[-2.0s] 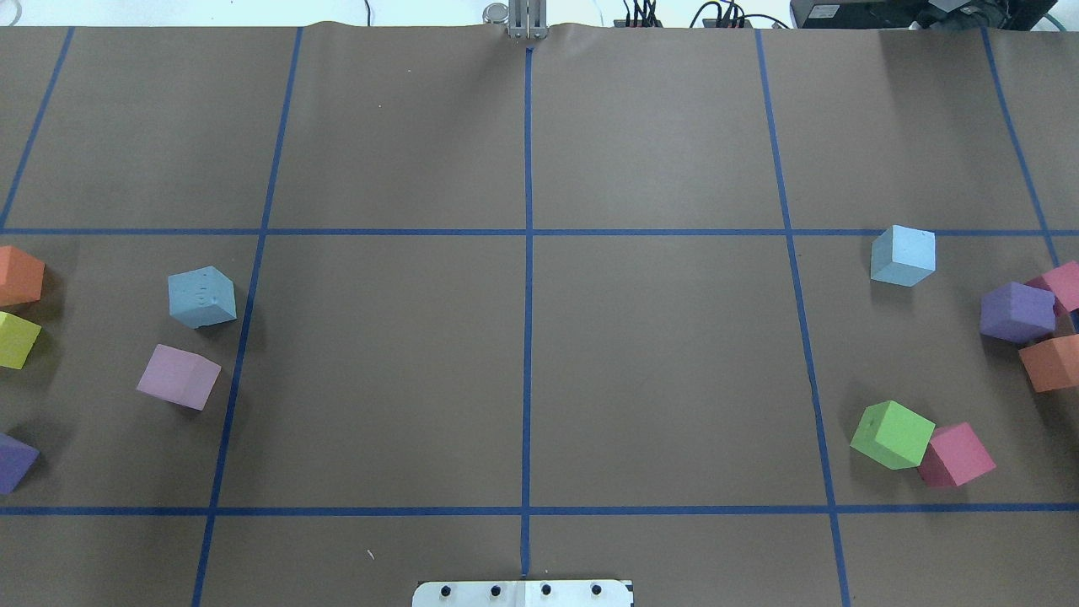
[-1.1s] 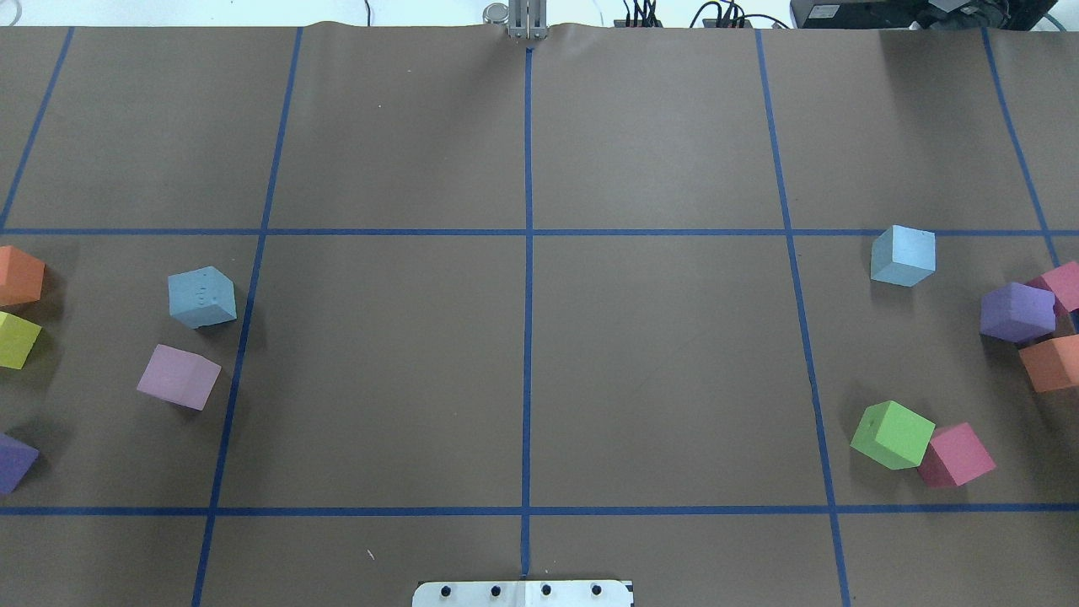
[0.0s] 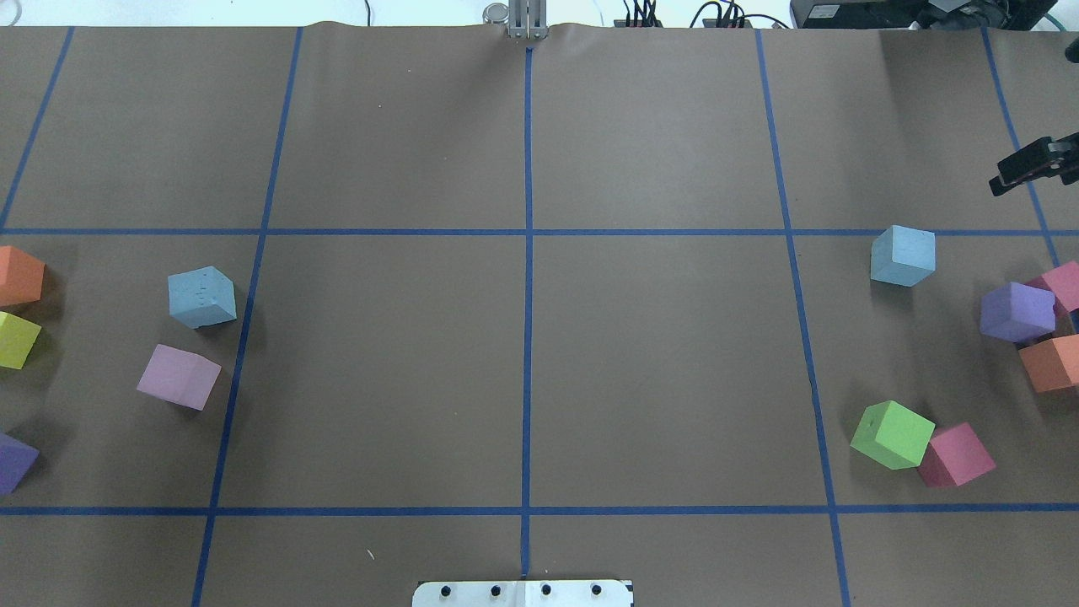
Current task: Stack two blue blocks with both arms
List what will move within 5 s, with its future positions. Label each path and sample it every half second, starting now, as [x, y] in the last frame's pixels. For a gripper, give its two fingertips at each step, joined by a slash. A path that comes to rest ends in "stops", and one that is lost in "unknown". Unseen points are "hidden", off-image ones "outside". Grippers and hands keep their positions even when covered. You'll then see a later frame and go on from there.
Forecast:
light blue block: [904, 255] [904, 255] [904, 255] [906, 259] [910, 268] [899, 271] [788, 244] [669, 235] [545, 274] [536, 293] [527, 312]
robot's right gripper: [960, 196]/[1026, 191] [912, 224]/[977, 225] [891, 244]/[953, 246] [882, 260]/[943, 261] [876, 272]/[936, 269] [880, 274]/[917, 268] [780, 224]/[815, 217] [642, 230]/[679, 229] [518, 276]/[556, 281] [500, 314]/[538, 318] [501, 319]/[550, 323]

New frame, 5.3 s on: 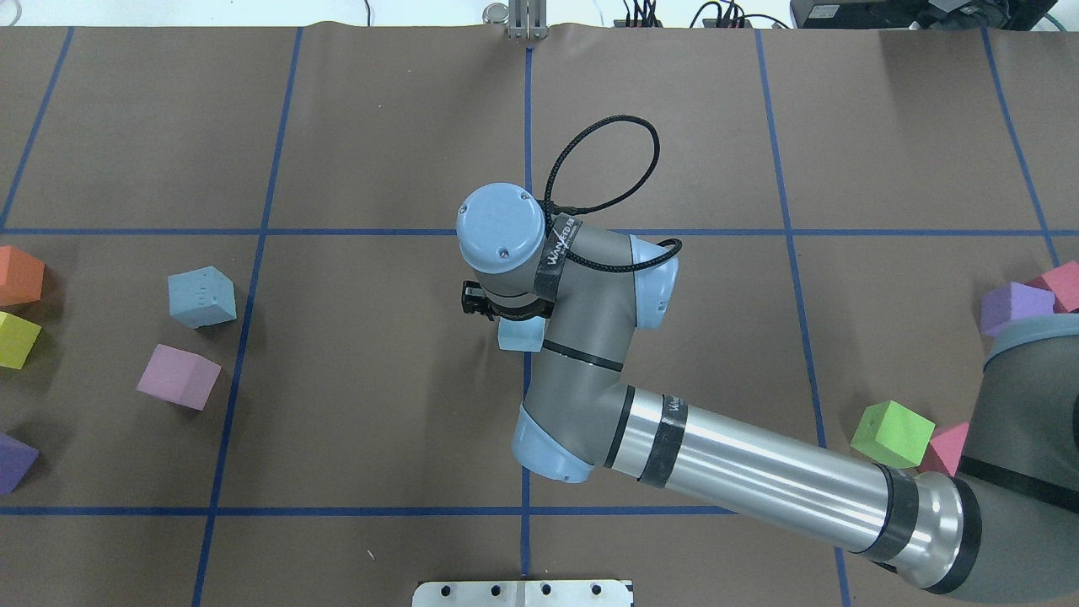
robot's left gripper: outside outside outside outside outside/[39, 135] [67, 205]/[138, 199] [137, 261]/[203, 255] [160, 279]/[223, 271] [161, 298]/[224, 290] [176, 314]/[236, 307] [195, 313]/[236, 309]
robot's right gripper: [496, 313]/[557, 316] [540, 207]/[609, 210] [709, 81]/[782, 78] [916, 77]/[982, 64] [1048, 144]/outside outside stops

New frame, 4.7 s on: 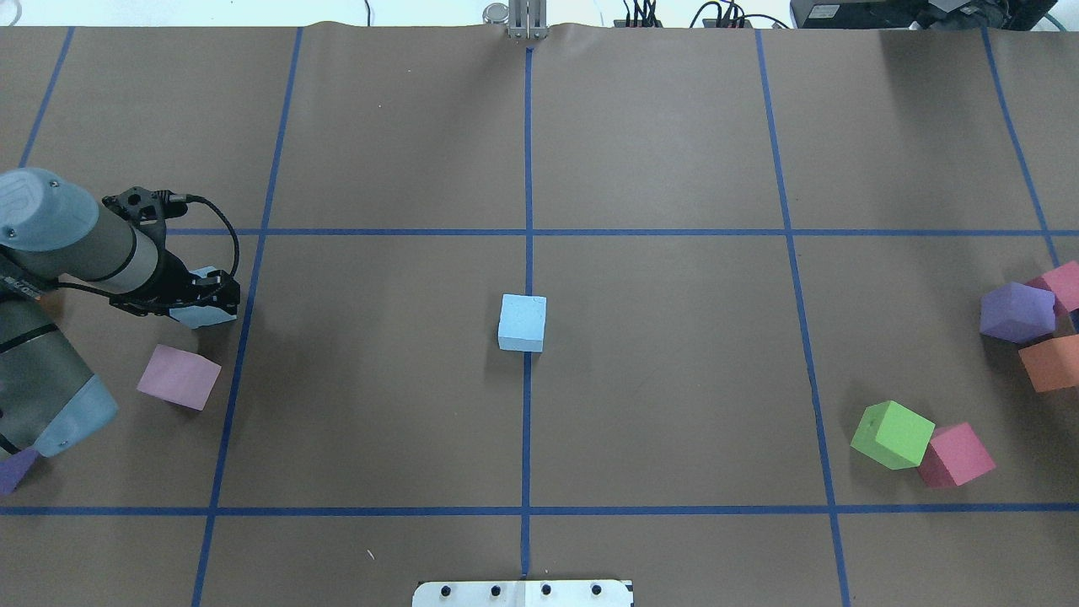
light blue block: [202, 297] [237, 277] [324, 252] [432, 257] [507, 272] [516, 289] [519, 304] stops
robot's left gripper: [183, 315]/[235, 310] [212, 305]/[250, 301] [310, 266]/[350, 264] [429, 272]/[471, 274] [489, 289]/[529, 295] [495, 302]/[535, 309] [500, 318]/[539, 326] [495, 321]/[543, 331] [486, 304]/[555, 317] [392, 209]/[467, 220] [124, 129]/[191, 150]

